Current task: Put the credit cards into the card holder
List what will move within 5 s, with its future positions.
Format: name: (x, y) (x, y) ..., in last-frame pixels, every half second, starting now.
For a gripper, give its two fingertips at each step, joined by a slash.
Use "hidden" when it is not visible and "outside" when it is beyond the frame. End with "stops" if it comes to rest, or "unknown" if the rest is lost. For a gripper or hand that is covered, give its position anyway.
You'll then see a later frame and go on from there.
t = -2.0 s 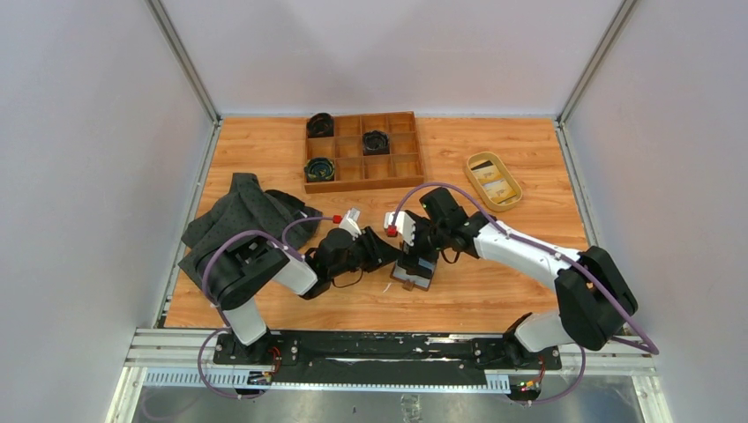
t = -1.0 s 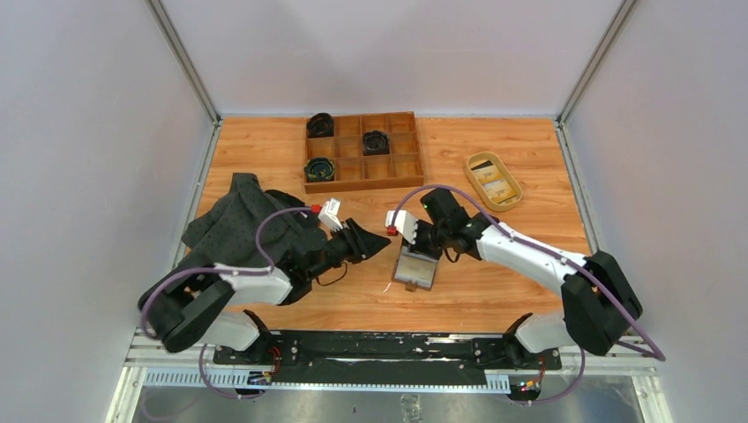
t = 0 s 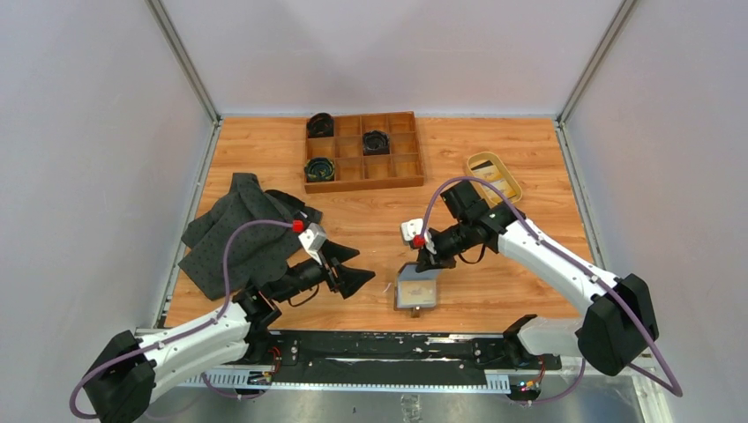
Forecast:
brown card holder with blue lining: (417, 287) (419, 289) (421, 290) (423, 292) (423, 292) (423, 292) (423, 292) (423, 292) (423, 292) (416, 291) (403, 272)
robot's left gripper: (360, 252)/(374, 272) (365, 252)/(378, 279) (370, 251)/(385, 278) (378, 254)/(390, 283) (382, 255)/(391, 286) (382, 249)/(392, 283) (380, 247)/(390, 281) (397, 250)/(402, 282) (414, 262)/(417, 277) (414, 273)/(414, 273) (386, 264)/(386, 264)
robot's right gripper: (416, 269)/(416, 268) (418, 272)/(418, 271) (420, 272)/(420, 271) (421, 273)/(421, 273) (421, 272)/(421, 272) (421, 273)/(421, 273) (422, 275)/(421, 274) (421, 274)/(421, 274) (421, 274)/(421, 274) (426, 284)/(418, 265) (433, 265)/(429, 234)

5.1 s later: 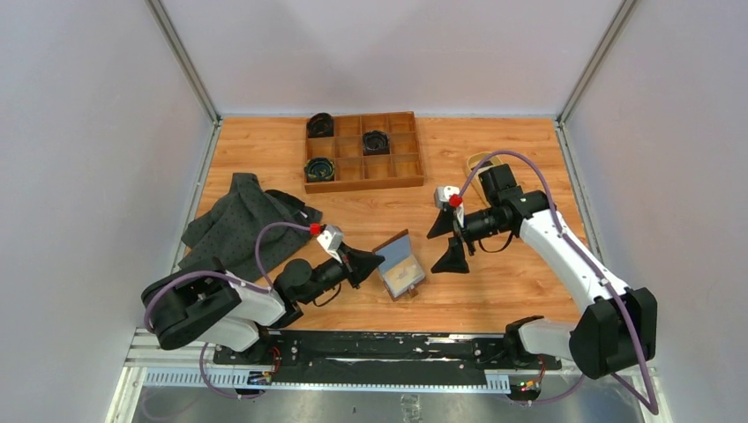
robot's left gripper: (384, 256)/(384, 256) (382, 249)/(382, 249) (384, 248)/(384, 248) (385, 251)/(385, 251) (371, 252)/(384, 251) (360, 227)/(387, 237) (378, 232)/(396, 242) (388, 248)/(389, 248) (377, 257)/(377, 257) (379, 263)/(379, 263) (379, 265)/(379, 265)
robot's right gripper: (431, 269)/(427, 238) (425, 265)/(422, 239) (418, 252)/(419, 245) (403, 254)/(403, 254) (401, 256)/(401, 255) (400, 255)/(401, 255) (401, 256)/(401, 255) (401, 257)/(402, 256) (403, 260)/(404, 258) (407, 259)/(407, 253) (411, 261)/(411, 256)

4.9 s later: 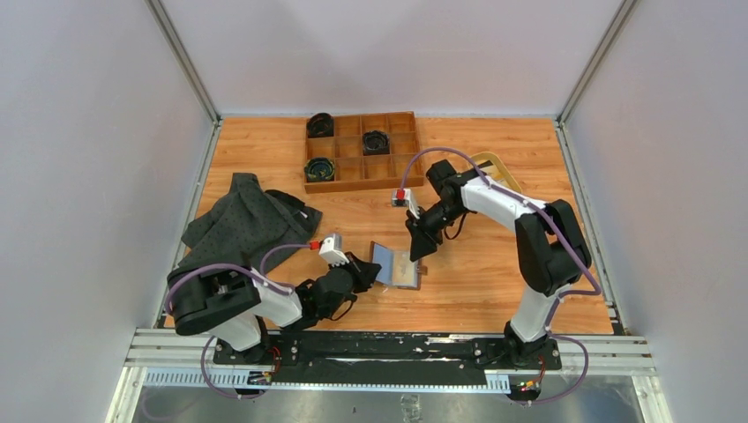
yellow oval tray: (493, 181) (493, 181) (493, 181) (493, 181) (494, 185) (495, 191) (497, 196) (490, 208) (482, 219) stops
gold credit card: hidden (498, 189) (498, 189) hidden hidden hidden hidden hidden (480, 228) stops
robot's left gripper: (379, 264)/(379, 264) (373, 266)/(378, 264) (361, 259)/(377, 255) (345, 246)/(372, 252) (326, 207)/(357, 220) (328, 208)/(357, 230) (315, 215)/(344, 237) stops
robot's right gripper: (411, 260)/(411, 255) (412, 267)/(413, 264) (409, 265)/(410, 262) (410, 260)/(410, 256) (460, 209)/(469, 194) (481, 201)/(493, 190) (474, 232)/(484, 223) (464, 239)/(472, 225) (480, 214)/(483, 195) (480, 210)/(484, 194) (480, 216)/(484, 199)

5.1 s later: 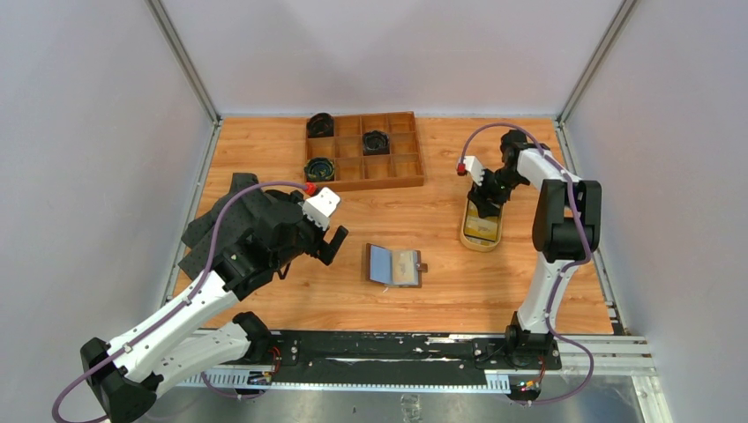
gold credit card: (480, 228) (480, 228) (480, 228) (480, 228) (481, 226) (481, 222) (479, 217) (471, 212) (462, 213) (448, 223) (405, 259)
robot's left gripper: (312, 215)/(341, 238) (312, 215)/(342, 238) (313, 215)/(342, 238) (313, 215)/(342, 238) (313, 215)/(342, 238) (313, 215)/(342, 238) (359, 212)/(384, 229) (416, 199)/(438, 200) (442, 206)/(455, 204) (445, 214)/(445, 214) (390, 254)/(390, 254)
robot's right gripper: (480, 217)/(484, 199) (481, 216)/(484, 203) (482, 216)/(484, 208) (482, 218)/(486, 200) (482, 215)/(486, 201) (484, 202)/(490, 188) (478, 212)/(484, 197) (467, 215)/(472, 200) (458, 218)/(462, 201) (453, 228)/(459, 200) (448, 257)/(449, 222)

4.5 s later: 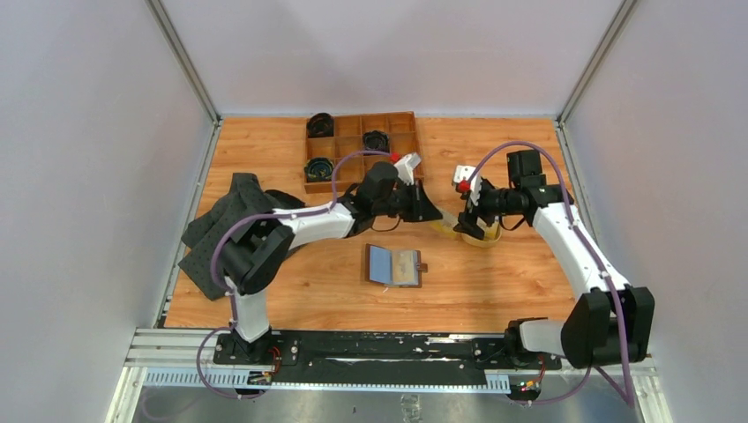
gold credit card: (446, 224) (402, 262) (394, 273) (405, 270) (408, 260) (407, 262) stops
robot's left gripper: (442, 216)/(442, 216) (388, 256)/(388, 256) (380, 270)/(380, 270) (400, 264)/(400, 264) (404, 253)/(404, 253) (406, 255)/(406, 255) (405, 248)/(406, 253) (358, 238)/(380, 252) (349, 253)/(373, 256) (353, 255)/(375, 255) (358, 261)/(373, 259)
robot's right gripper: (453, 229)/(459, 200) (447, 259)/(448, 224) (437, 273)/(432, 242) (434, 277)/(428, 249) (429, 273)/(425, 252) (419, 271)/(417, 264) (417, 268)/(417, 268) (420, 273)/(420, 273) (414, 277)/(414, 277) stops

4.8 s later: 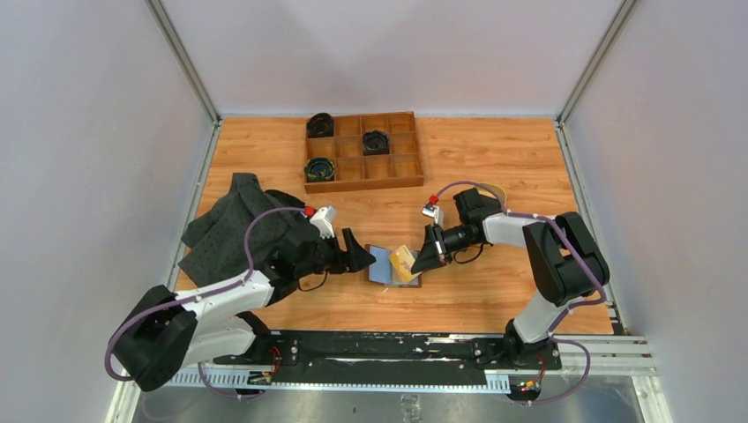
robot's left gripper: (356, 259)/(374, 257) (362, 264)/(375, 261) (374, 263)/(374, 262) stops

